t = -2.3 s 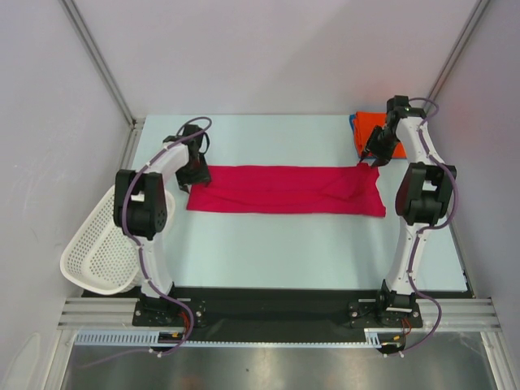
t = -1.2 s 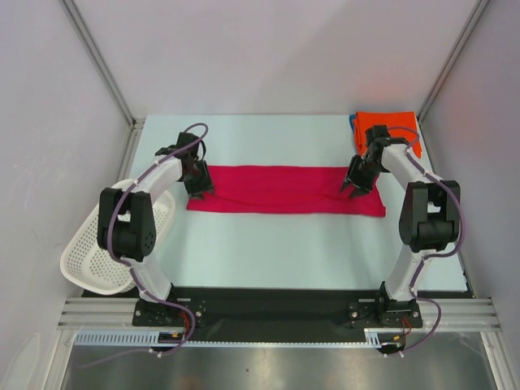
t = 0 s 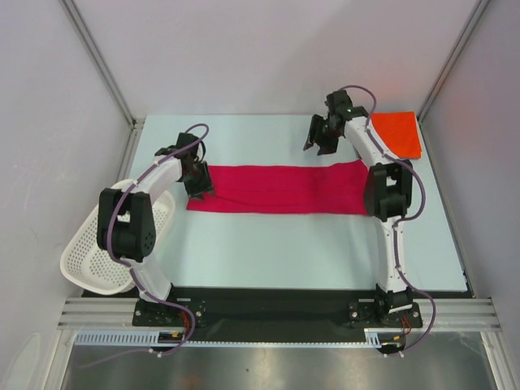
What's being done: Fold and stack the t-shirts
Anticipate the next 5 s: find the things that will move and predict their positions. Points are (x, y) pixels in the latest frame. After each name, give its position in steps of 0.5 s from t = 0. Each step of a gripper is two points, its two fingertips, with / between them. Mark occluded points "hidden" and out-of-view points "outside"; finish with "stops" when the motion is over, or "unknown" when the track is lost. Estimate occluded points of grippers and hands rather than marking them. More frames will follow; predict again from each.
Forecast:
white perforated basket: (118, 237) (118, 237) (118, 237) (117, 237) (115, 238) (115, 238) (115, 238) (115, 238) (108, 246) stops
robot's left gripper: (205, 199)/(214, 196) (197, 201)/(210, 197) (194, 204)/(208, 198) (190, 209)/(203, 202) (187, 209)/(198, 203) (192, 205)/(192, 205) (193, 206)/(193, 206) (192, 212)/(192, 212) (184, 228)/(198, 220) (212, 181)/(215, 180) (228, 176)/(231, 175)
robot's right gripper: (306, 149)/(319, 154) (359, 183)/(374, 191) (380, 213)/(392, 224) (378, 207)/(389, 218) (377, 207)/(387, 217) (376, 208)/(386, 216) (385, 215)/(385, 215) (386, 222)/(386, 222) (386, 213)/(398, 221) (370, 187)/(383, 194) (353, 183)/(363, 190)

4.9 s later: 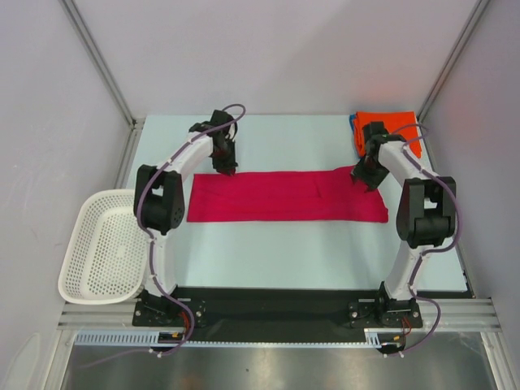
crimson t-shirt: (290, 195) (290, 195) (288, 194) (288, 194) (286, 194) (279, 195) (273, 199) (278, 208) stops
robot's left gripper: (231, 175)/(234, 174) (221, 184)/(224, 184) (218, 183)/(220, 183) (210, 199)/(229, 201) (208, 201)/(230, 200) (209, 206)/(230, 204) (234, 231)/(256, 233) (265, 229)/(286, 232) (304, 175)/(313, 177) (314, 172)/(314, 172) (309, 168)/(309, 168)
robot's right gripper: (356, 183)/(367, 191) (350, 182)/(360, 190) (343, 178)/(354, 185) (343, 178)/(355, 185) (342, 178)/(354, 183) (319, 165)/(332, 168) (290, 158)/(303, 160) (287, 146)/(304, 150) (362, 159)/(378, 168) (351, 204)/(367, 210) (329, 214)/(346, 218)

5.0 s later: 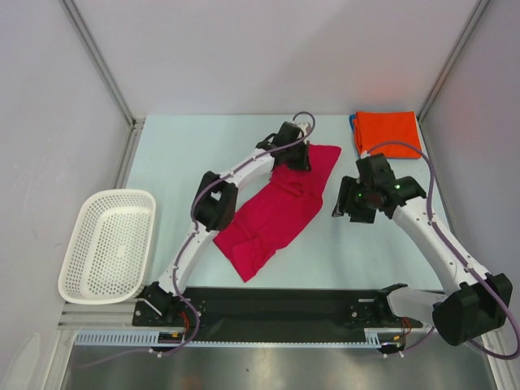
crimson t-shirt: (279, 209) (274, 203) (274, 202) (274, 202) (274, 202) (274, 202) (274, 202) (274, 202) (277, 204) (285, 213) (292, 227)
robot's left gripper: (310, 170)/(310, 170) (288, 152)/(288, 152) (253, 139)/(256, 137) (225, 149)/(239, 144) (210, 220)/(220, 218) (207, 237)/(218, 235) (212, 243)/(216, 242) (214, 245)/(215, 245) (220, 252)/(220, 252) (235, 287)/(235, 287) (235, 305)/(247, 305)
robot's right gripper: (334, 214)/(351, 218) (300, 209)/(316, 212) (261, 224)/(277, 224) (271, 249)/(291, 252) (260, 264)/(273, 270) (249, 267)/(259, 273) (246, 267)/(259, 277) (247, 270)/(256, 280) (275, 274)/(275, 274) (315, 293)/(315, 293) (329, 313)/(342, 316)

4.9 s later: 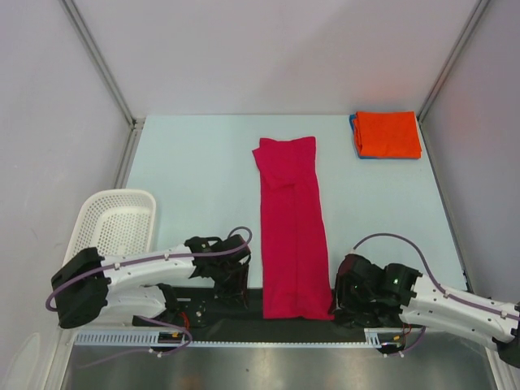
crimson t-shirt: (292, 227) (292, 227) (292, 227) (292, 227) (292, 227) (292, 225) (291, 212) (290, 198) (290, 194) stops
robot's left gripper: (236, 306)/(246, 305) (253, 307)/(268, 307) (262, 311)/(274, 310) (267, 313)/(270, 313) (264, 313)/(264, 313) (264, 313)/(264, 313) (271, 260)/(271, 260) (264, 214)/(264, 214) (267, 202)/(267, 202) (266, 201)/(266, 201) (256, 196)/(267, 192)
robot's right gripper: (330, 313)/(341, 317) (327, 309)/(342, 312) (327, 309)/(339, 313) (329, 313)/(334, 315) (336, 313)/(336, 313) (335, 312)/(335, 312) (320, 247)/(320, 247) (319, 206)/(319, 206) (317, 194)/(317, 194) (317, 193)/(317, 193) (315, 185)/(318, 186)

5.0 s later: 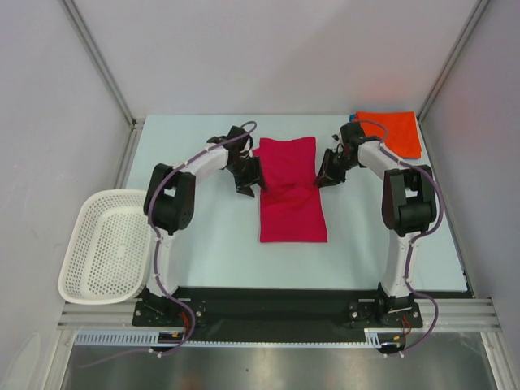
robot's left gripper: (255, 196)/(267, 191) (267, 191)/(269, 191) (272, 206)/(274, 205) (273, 194)/(276, 193) (262, 179)/(271, 177) (271, 216)/(274, 214) (268, 234)/(272, 232) (267, 247)/(274, 245) (252, 257)/(266, 254) (253, 245)/(268, 238) (262, 243)/(272, 235)
robot's right gripper: (315, 184)/(319, 186) (301, 187)/(308, 188) (301, 186)/(302, 186) (309, 184)/(310, 184) (321, 177)/(322, 177) (311, 211)/(311, 211) (318, 227)/(318, 227) (307, 235)/(307, 235) (320, 232)/(329, 236) (321, 238)/(333, 246) (319, 235)/(328, 243)

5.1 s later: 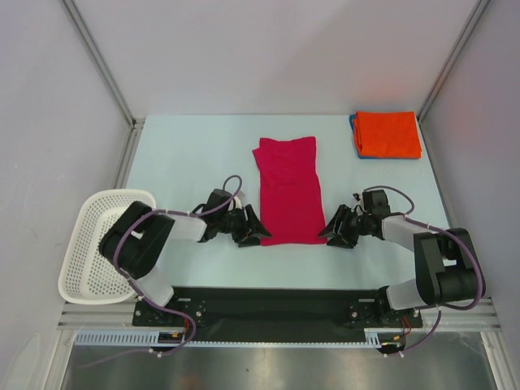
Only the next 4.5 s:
crimson t-shirt: (290, 192) (290, 193) (288, 206) (287, 218) (286, 208) (286, 198) (286, 192) stops
robot's left gripper: (262, 243)/(271, 236) (266, 242)/(266, 242) (255, 264)/(255, 264) (257, 236)/(257, 236) (257, 170)/(257, 170) (258, 173)/(259, 172) (249, 157)/(257, 154) (284, 184)/(285, 183) (273, 172)/(275, 171) (262, 164)/(266, 161)
robot's right gripper: (320, 235)/(328, 242) (322, 239)/(322, 239) (323, 260)/(323, 260) (323, 241)/(323, 241) (313, 170)/(313, 170) (314, 169)/(315, 169) (320, 154)/(330, 159) (299, 175)/(299, 175) (303, 163)/(303, 163) (314, 158)/(314, 158)

